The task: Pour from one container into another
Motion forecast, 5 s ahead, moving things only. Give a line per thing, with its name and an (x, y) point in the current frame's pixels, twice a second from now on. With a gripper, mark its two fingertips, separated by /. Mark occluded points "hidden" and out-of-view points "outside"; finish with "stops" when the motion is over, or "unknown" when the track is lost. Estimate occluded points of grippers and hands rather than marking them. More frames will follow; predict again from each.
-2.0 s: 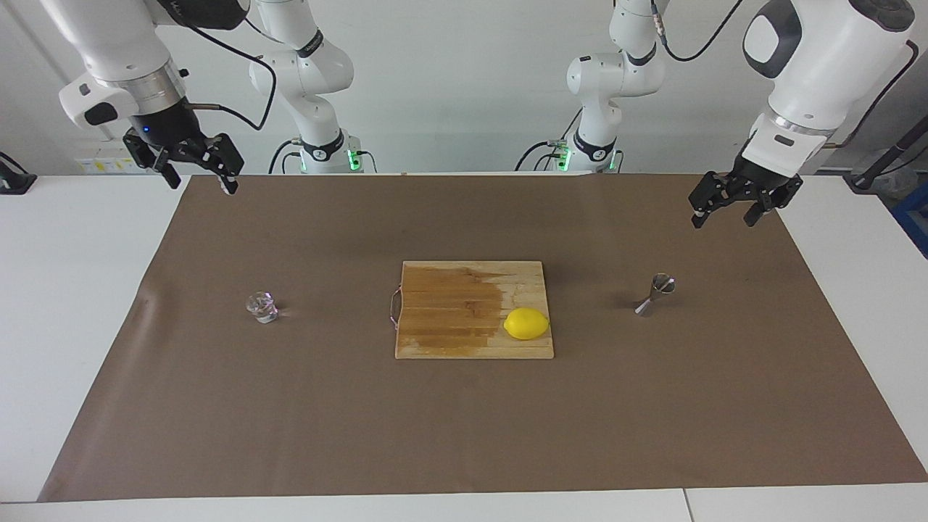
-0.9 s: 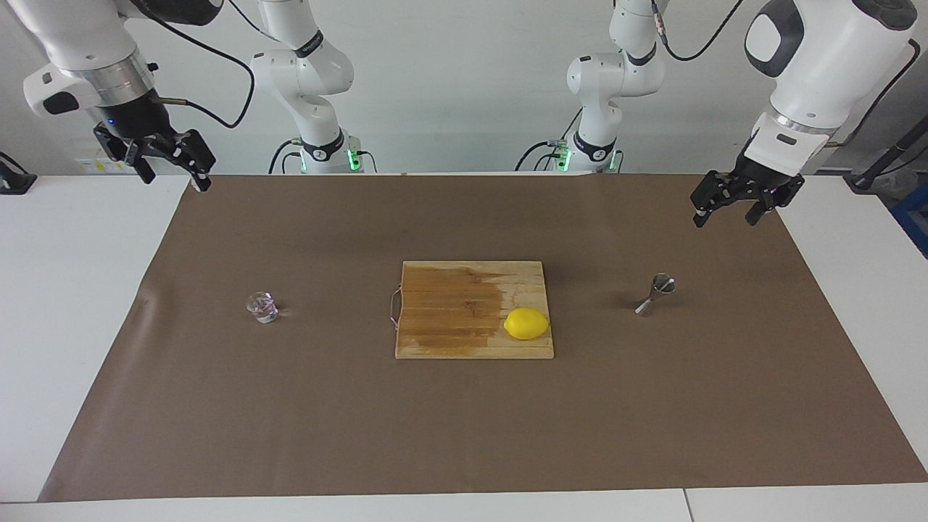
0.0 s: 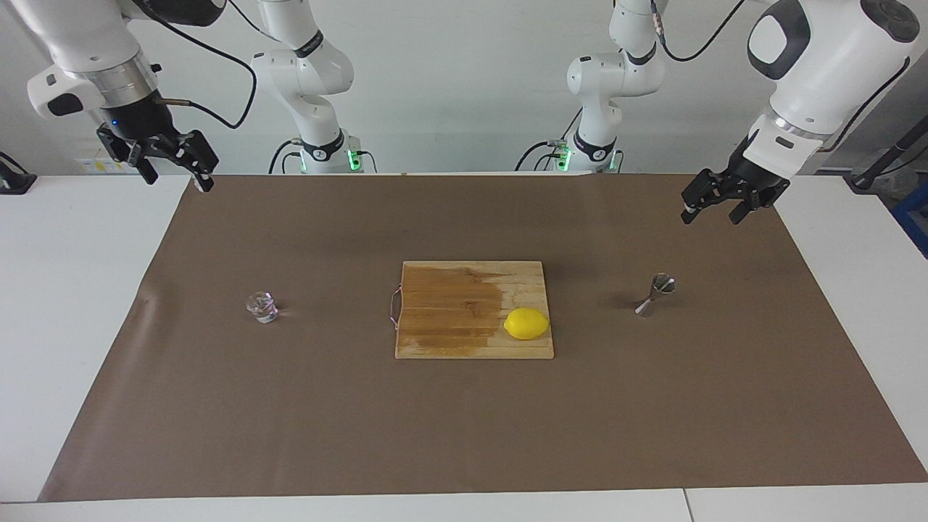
robot's left gripper: (690, 219)/(734, 219) (703, 219)/(729, 216) (703, 232)/(707, 214) (700, 248)/(693, 219) (709, 264)/(693, 230) (696, 272)/(679, 234) (684, 288)/(669, 249) (685, 298)/(670, 260) (677, 305)/(660, 269) (672, 307)/(657, 272) (667, 307)/(652, 272)

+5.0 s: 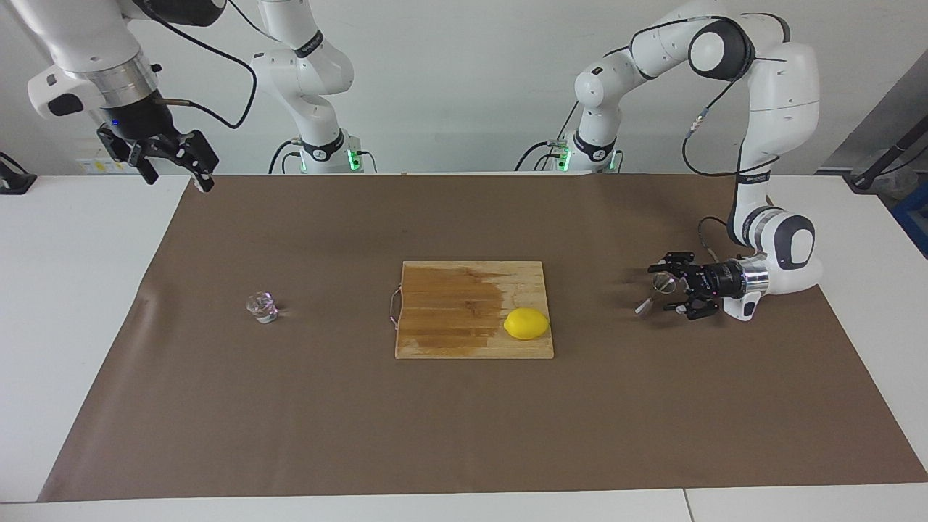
metal jigger: (655, 294) (655, 294) (655, 294) (655, 294) (655, 294) (655, 294) (655, 294) (654, 293) (651, 293) (644, 292) (614, 290)
robot's left gripper: (667, 307)/(652, 272) (670, 306)/(655, 271) (670, 306)/(655, 271) (673, 306)/(657, 271) (673, 306)/(657, 271) (671, 305)/(656, 270) (667, 302)/(654, 273) (662, 298)/(654, 279) (660, 298)/(652, 280) (655, 297)/(648, 279) (627, 290)/(621, 271)

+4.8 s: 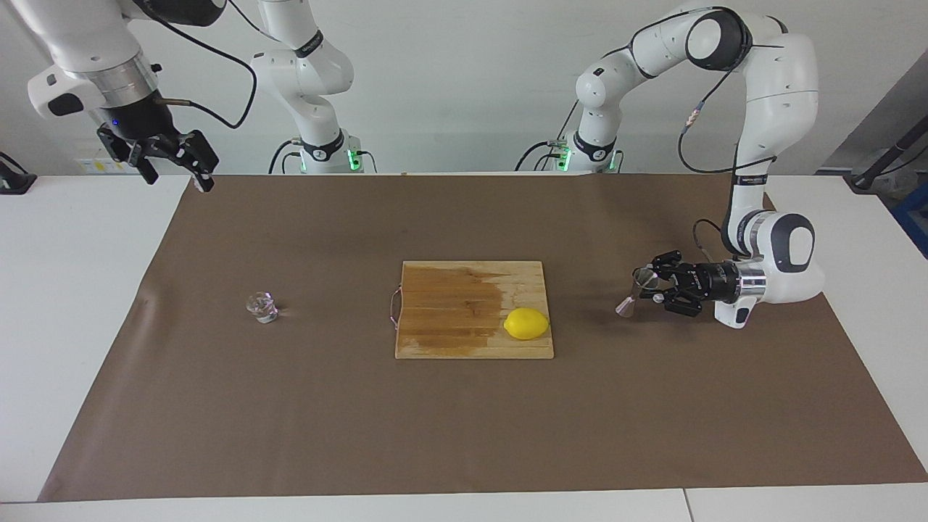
metal jigger: (635, 291) (581, 288) (526, 287) (482, 290) (465, 295) stops
robot's left gripper: (642, 294)/(635, 275) (590, 290)/(585, 270) (528, 291)/(524, 271) (476, 292)/(473, 273) (462, 299)/(459, 281) (461, 303)/(458, 286) (460, 304)/(458, 287) (463, 309)/(459, 284) (469, 314)/(462, 279) (486, 322)/(477, 286) (531, 313)/(523, 280)

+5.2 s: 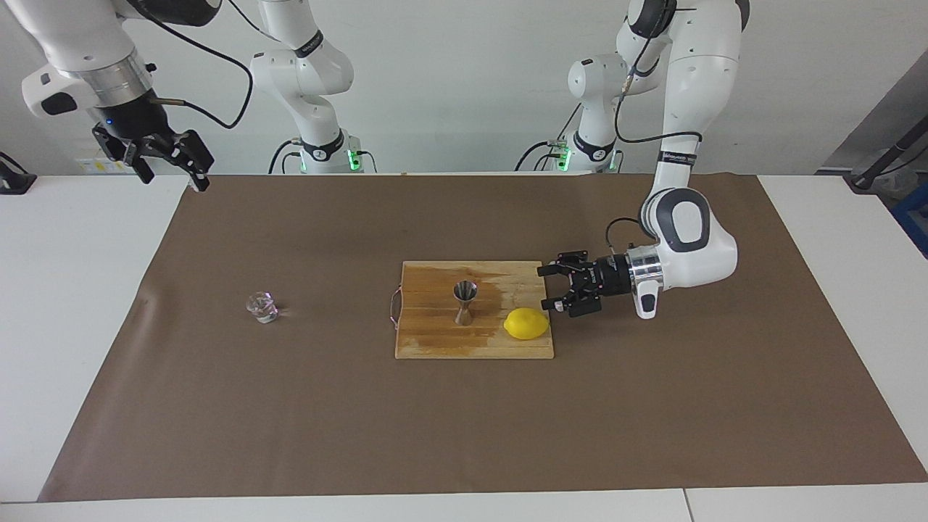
robot's left gripper: (544, 305)/(540, 275) (577, 288)/(586, 266) (620, 273)/(650, 268) (650, 269)/(694, 273) (668, 245)/(717, 251) (685, 225)/(734, 229) (666, 213)/(713, 214) (672, 217)/(720, 216) stops
robot's right gripper: (151, 180)/(203, 187) (172, 211)/(224, 205) (188, 248)/(229, 223) (195, 283)/(228, 252) (221, 308)/(243, 271) (240, 315)/(255, 279) (236, 324)/(251, 287) (247, 328)/(261, 291) (257, 328)/(270, 292) (261, 326)/(272, 295) (265, 322)/(272, 301)

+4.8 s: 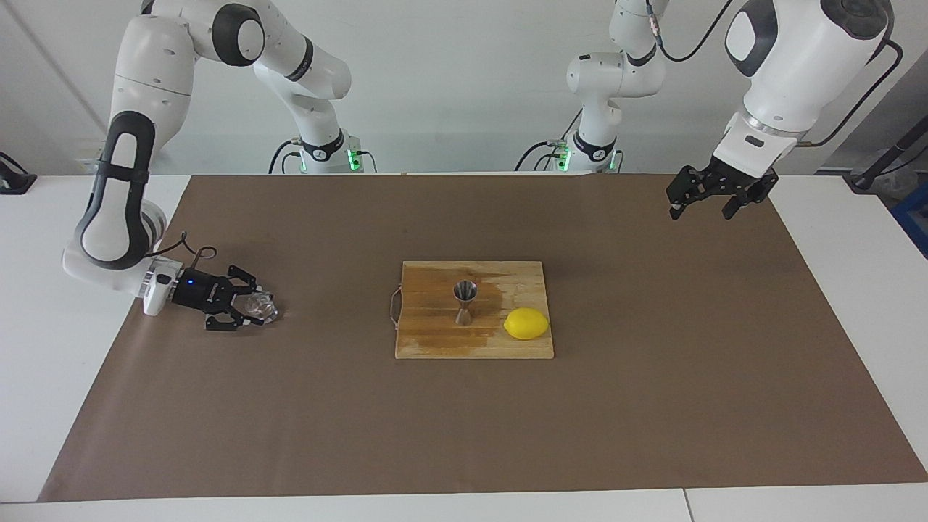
small clear glass: (262, 307) (264, 309) (261, 316) (296, 312) (342, 308) (394, 305) (420, 298) (442, 284) (444, 283) stops
robot's right gripper: (264, 323)/(272, 299) (267, 322)/(274, 303) (265, 330)/(273, 311) (287, 322)/(296, 302) (345, 325)/(354, 304) (400, 323)/(407, 302) (422, 315)/(429, 295) (445, 303)/(450, 283) stops

